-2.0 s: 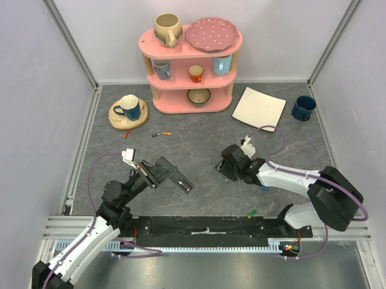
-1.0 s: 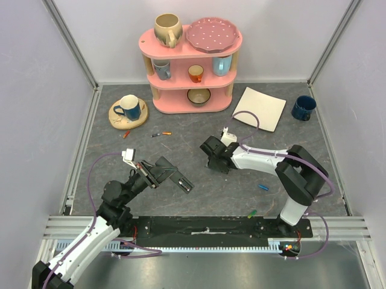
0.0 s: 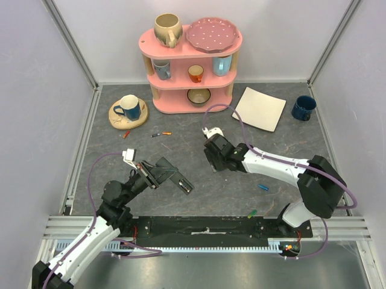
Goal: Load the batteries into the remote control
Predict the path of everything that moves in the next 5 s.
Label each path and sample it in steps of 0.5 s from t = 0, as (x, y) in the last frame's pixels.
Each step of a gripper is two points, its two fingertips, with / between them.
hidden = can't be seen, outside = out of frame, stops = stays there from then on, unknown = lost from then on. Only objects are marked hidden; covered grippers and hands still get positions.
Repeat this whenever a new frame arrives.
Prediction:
black remote control: (175, 176) (175, 176) (176, 176) (176, 176) (176, 176) (176, 176) (177, 176) (180, 173) (183, 171) (186, 169) (186, 169)
blue battery: (214, 169) (215, 173) hidden hidden hidden hidden hidden hidden hidden (206, 169) (200, 175)
robot's left gripper: (177, 168)/(177, 168) (177, 168)/(177, 168) (178, 168)/(178, 168) (178, 168)/(178, 168) (178, 168)/(178, 168) (178, 168)/(178, 168) (179, 168)/(179, 168) (179, 168)/(179, 167) (185, 163)/(185, 163) (187, 161)/(187, 160) (188, 162)/(188, 162)
robot's right gripper: (215, 165)/(225, 160) (214, 171)/(220, 165) (216, 172)/(220, 169) (215, 174)/(218, 171) (216, 172)/(216, 172) (214, 173)/(218, 170) (217, 174)/(219, 173) (219, 176)/(219, 176) (217, 160)/(217, 160) (210, 172)/(210, 172) (205, 179)/(205, 179)

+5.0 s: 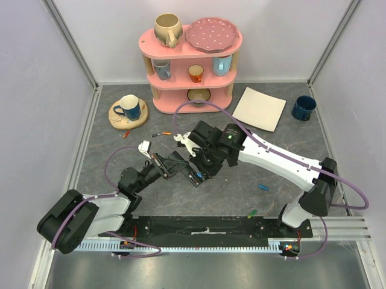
blue battery: (200, 175) (197, 178) (195, 178) (195, 178) (194, 178) (193, 176) (192, 176) (192, 176) (192, 176) (193, 177) (196, 179)
robot's right gripper: (205, 179)/(205, 178) (202, 181)/(202, 181) (200, 181)/(200, 181) (200, 182)/(200, 182) (199, 181)/(199, 181) (198, 180)/(199, 180) (198, 179)/(199, 179) (198, 180)/(199, 179) (198, 180)/(199, 178) (197, 181)/(200, 177) (194, 179)/(198, 175)

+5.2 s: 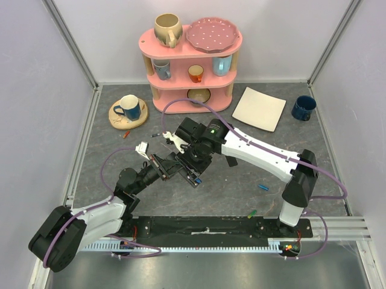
robot's right gripper: (193, 178)/(197, 174) (191, 177)/(196, 172) (185, 168)/(190, 163) (198, 162)/(212, 151) (202, 179)/(209, 166) (199, 187)/(203, 175) (198, 187)/(202, 177) (197, 186)/(201, 177) (196, 187)/(200, 178) (195, 188)/(198, 180) (194, 188)/(196, 181)

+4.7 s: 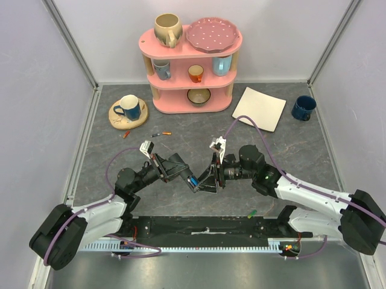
black remote control: (185, 173) (185, 173) (185, 173) (186, 174) (187, 177) (188, 178) (188, 179) (188, 179) (188, 179) (185, 180) (184, 182)
blue battery: (194, 181) (194, 180) (194, 180) (196, 185) (197, 189) (197, 191) (197, 191) (197, 191) (196, 191) (194, 192) (193, 194)
robot's left gripper: (189, 166)/(188, 165) (189, 165)/(188, 165) (189, 166)/(188, 165) (190, 167)/(190, 167) (191, 169)/(190, 168) (191, 171)/(191, 170) (192, 171)/(191, 171) (192, 171)/(191, 171) (192, 171)/(191, 171) (188, 173)/(188, 173) (188, 174)/(187, 174)
robot's right gripper: (195, 188)/(197, 181) (194, 187)/(196, 181) (194, 187)/(195, 182) (193, 185)/(194, 180) (193, 184)/(194, 180) (192, 185)/(193, 181) (195, 190)/(196, 187) (195, 191)/(196, 188) (200, 168)/(205, 162) (229, 166)/(241, 163) (229, 164)/(242, 160)

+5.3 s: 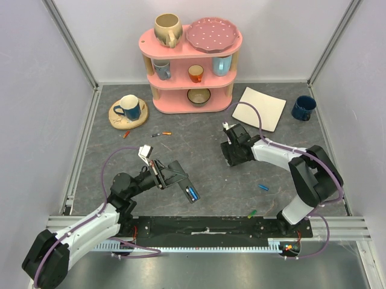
black remote control: (184, 182) (184, 182) (185, 182) (187, 179) (193, 171) (196, 167) stops
blue battery: (193, 194) (193, 194) (193, 194) (196, 190) (201, 182) hidden hidden hidden hidden hidden hidden
black battery cover: (232, 160) (232, 160) (232, 160) (231, 162) (221, 164) (211, 171) (206, 174) stops
robot's left gripper: (187, 174)/(187, 174) (188, 174)/(187, 174) (188, 174)/(188, 174) (190, 173)/(190, 173) (196, 163)/(196, 163) (200, 159)/(200, 158) stops
robot's right gripper: (229, 164)/(241, 160) (228, 161)/(238, 158) (229, 160)/(235, 158) (230, 161)/(236, 159) (218, 162)/(224, 158) (210, 171)/(216, 166) (206, 173)/(212, 168) (205, 175)/(211, 169) stops

